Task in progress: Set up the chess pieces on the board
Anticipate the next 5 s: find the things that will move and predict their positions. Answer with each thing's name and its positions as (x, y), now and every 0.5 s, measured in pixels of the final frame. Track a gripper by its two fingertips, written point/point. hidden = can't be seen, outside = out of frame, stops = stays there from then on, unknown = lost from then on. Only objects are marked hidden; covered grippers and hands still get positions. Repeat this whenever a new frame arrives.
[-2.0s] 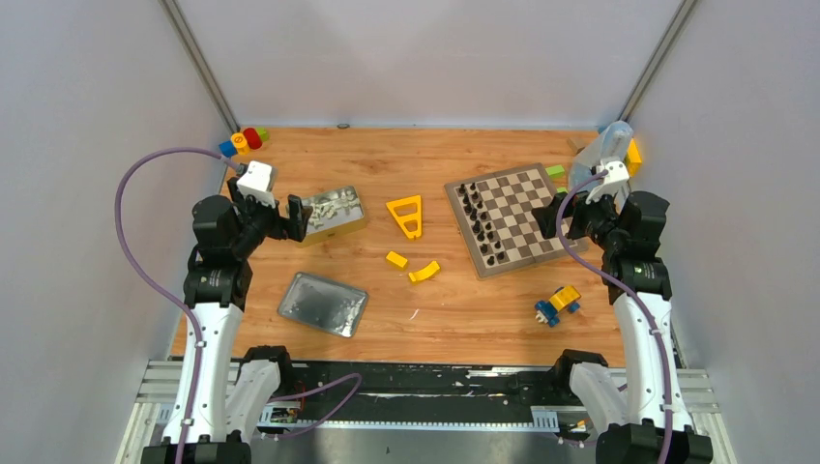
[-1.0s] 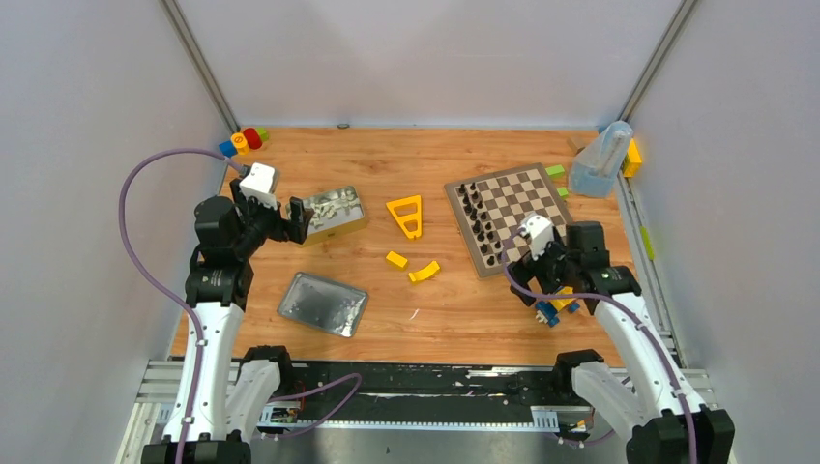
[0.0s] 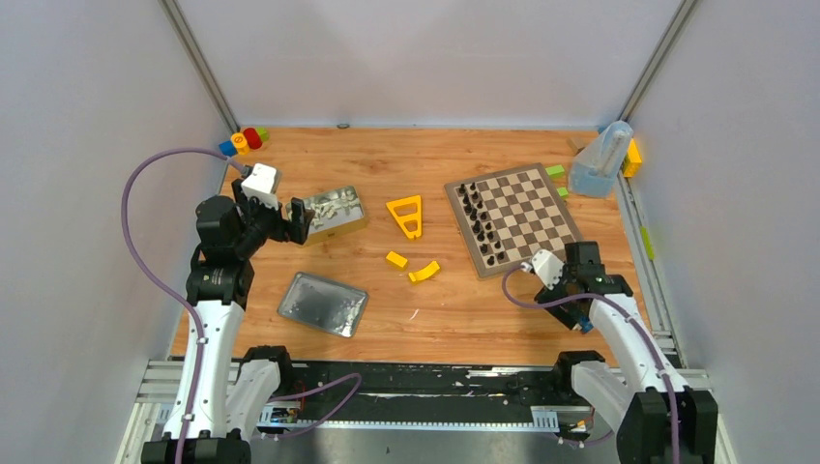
wooden chessboard with black pieces: (515, 219) (515, 219) (515, 219) (513, 219) (503, 219) (486, 218) (486, 218) (486, 218) (479, 226) (471, 235) (462, 244)
curved yellow block: (424, 272) (424, 272) (424, 272) (424, 272) (424, 272) (424, 272) (424, 272) (424, 272) (420, 276) (415, 280) (407, 285)
robot's right gripper: (565, 316)/(584, 293) (562, 232)/(596, 226) (567, 223)/(594, 233) (557, 229)/(581, 238) (534, 256)/(556, 257) (515, 278)/(534, 270) (526, 194)/(550, 196) (522, 170)/(544, 178) (517, 171)/(538, 179) (514, 185)/(535, 191) (504, 228)/(525, 230)

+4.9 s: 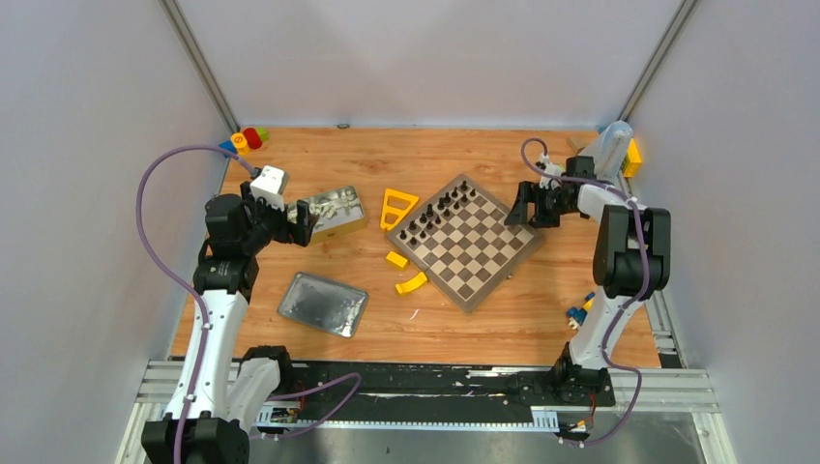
wooden chessboard with black pieces: (465, 242) (443, 255) (431, 258) (427, 258) stops
small yellow block: (397, 259) (378, 263) (364, 261) (360, 260) stops
curved yellow block: (411, 283) (378, 297) (367, 299) (361, 297) (356, 296) stops
silver tin lid: (323, 304) (323, 304) (317, 304) (312, 304) (307, 304) (306, 304) (304, 309) (302, 314) stops
tin of white chess pieces: (329, 214) (329, 214) (329, 214) (326, 215) (324, 215) (322, 218) (311, 249) (308, 258) stops
robot's left gripper: (281, 204)/(316, 215) (281, 203)/(315, 216) (284, 215)/(315, 235) (298, 230)/(320, 257) (320, 207)/(332, 232) (332, 233)/(336, 242) (314, 271)/(314, 271) (304, 267)/(307, 284) (315, 234)/(329, 254) (320, 236)/(331, 245) (324, 236)/(332, 240)
robot's right gripper: (505, 222)/(526, 225) (486, 268)/(506, 263) (474, 283)/(490, 273) (469, 288)/(484, 275) (480, 268)/(499, 254) stops

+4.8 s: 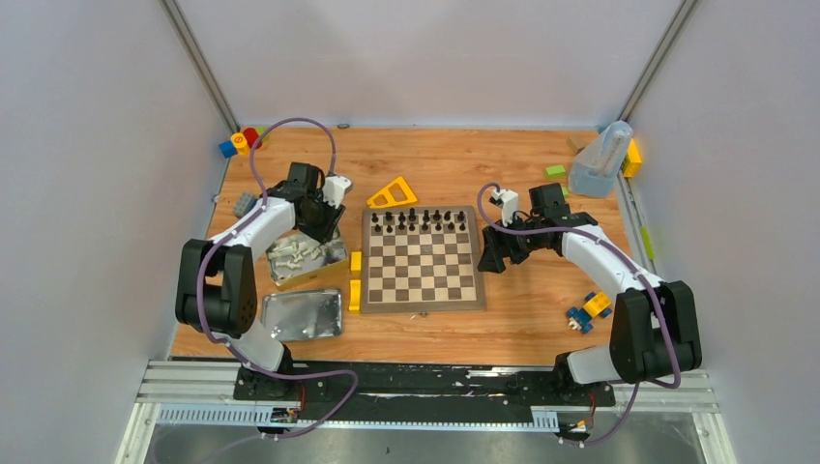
robot's left gripper: (322, 233)/(331, 239) (327, 239)/(332, 241) (324, 230)/(326, 231) (393, 267)/(393, 269) (417, 290)/(418, 292) (418, 289)/(419, 291) (415, 289)/(416, 292) (415, 285)/(417, 299) (411, 256)/(416, 284) (328, 210)/(350, 233) (292, 241)/(310, 252)
robot's right gripper: (479, 267)/(496, 255) (479, 267)/(496, 256) (479, 269)/(497, 257) (484, 259)/(502, 247) (502, 246)/(523, 237) (501, 246)/(522, 237) (501, 246)/(522, 237) (500, 246)/(521, 238) (500, 248)/(520, 239) (492, 250)/(511, 237) (479, 257)/(497, 242)

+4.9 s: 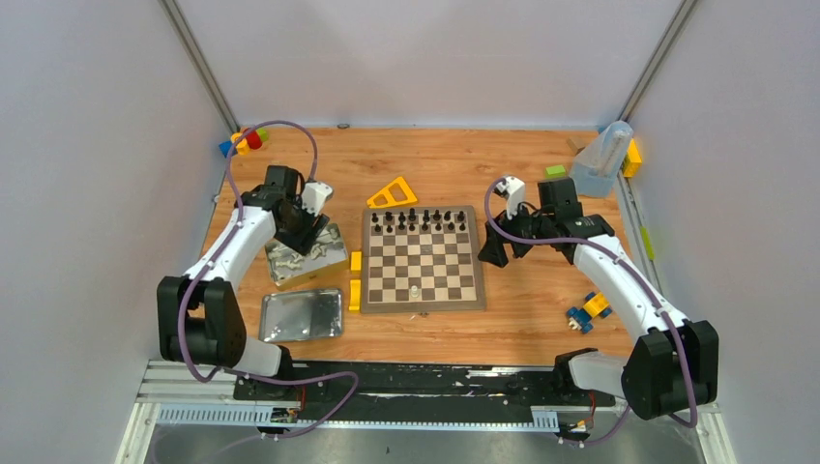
robot's left gripper: (290, 239)/(310, 251) (308, 240)/(320, 247) (327, 235)/(336, 241) (314, 238)/(324, 246) (292, 251)/(303, 258) (281, 261)/(294, 269) (289, 266)/(292, 268) (294, 247)/(296, 247) (289, 251)/(303, 259) (297, 256)/(298, 257) (293, 243)/(310, 252)

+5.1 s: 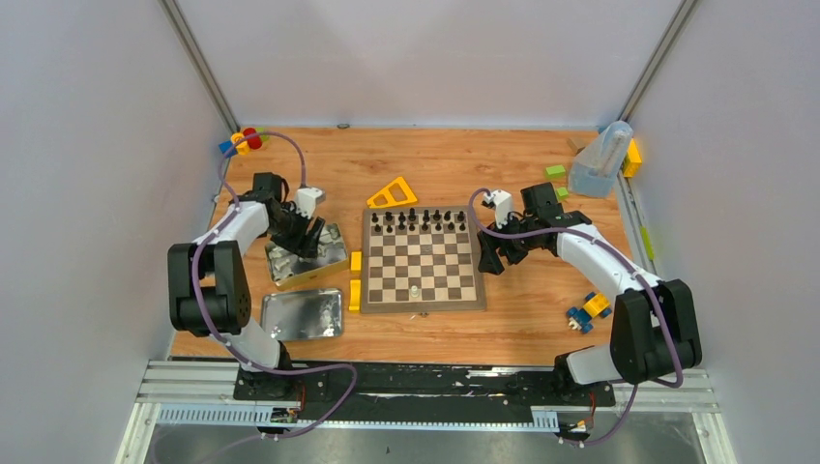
white chess piece: hidden hidden hidden hidden hidden hidden (437, 265) (437, 265) (437, 265) (435, 255) (430, 226)
robot's left gripper: (297, 247)/(316, 256) (315, 249)/(324, 255) (315, 242)/(319, 245) (374, 234)/(376, 238) (435, 250)/(437, 257) (420, 242)/(427, 268) (364, 219)/(379, 244) (351, 213)/(368, 236) (345, 211)/(362, 233) (346, 214)/(363, 235) (396, 212)/(406, 218)
robot's right gripper: (479, 269)/(497, 254) (480, 269)/(498, 255) (480, 270)/(498, 256) (479, 265)/(497, 250) (510, 242)/(531, 234) (497, 247)/(516, 237) (450, 261)/(461, 245) (441, 273)/(446, 255) (439, 271)/(441, 258) (438, 267)/(439, 262) (433, 230)/(435, 225)

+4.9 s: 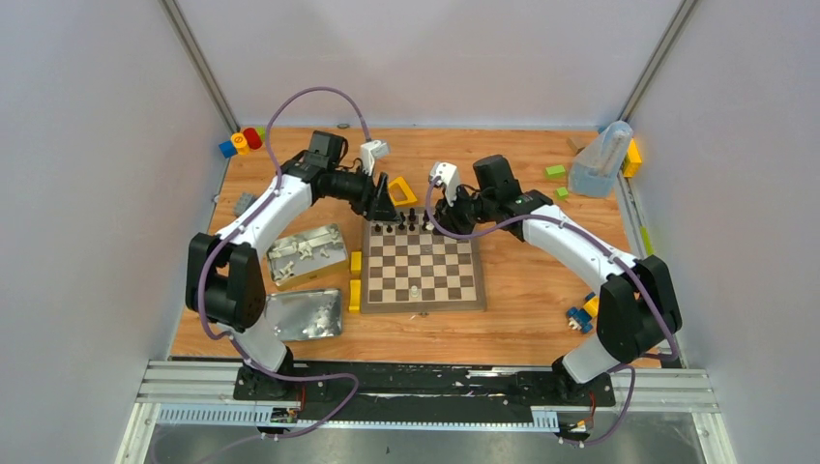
white chess piece: (430, 227) (428, 224) (428, 222) (428, 221) (427, 220) (400, 265) (387, 287) (386, 292) hidden hidden hidden
robot's left gripper: (391, 212)/(402, 220) (417, 211)/(424, 210) (427, 220)/(431, 219) (429, 220)/(431, 219) (429, 220)/(429, 220) (395, 254)/(395, 254) (384, 287)/(384, 287) (390, 291)/(390, 291) stops
robot's right gripper: (434, 231)/(436, 227) (430, 228)/(433, 224) (431, 225)/(433, 221) (431, 225)/(434, 221) (431, 228)/(442, 213) (477, 219)/(493, 205) (480, 232)/(495, 218) stops

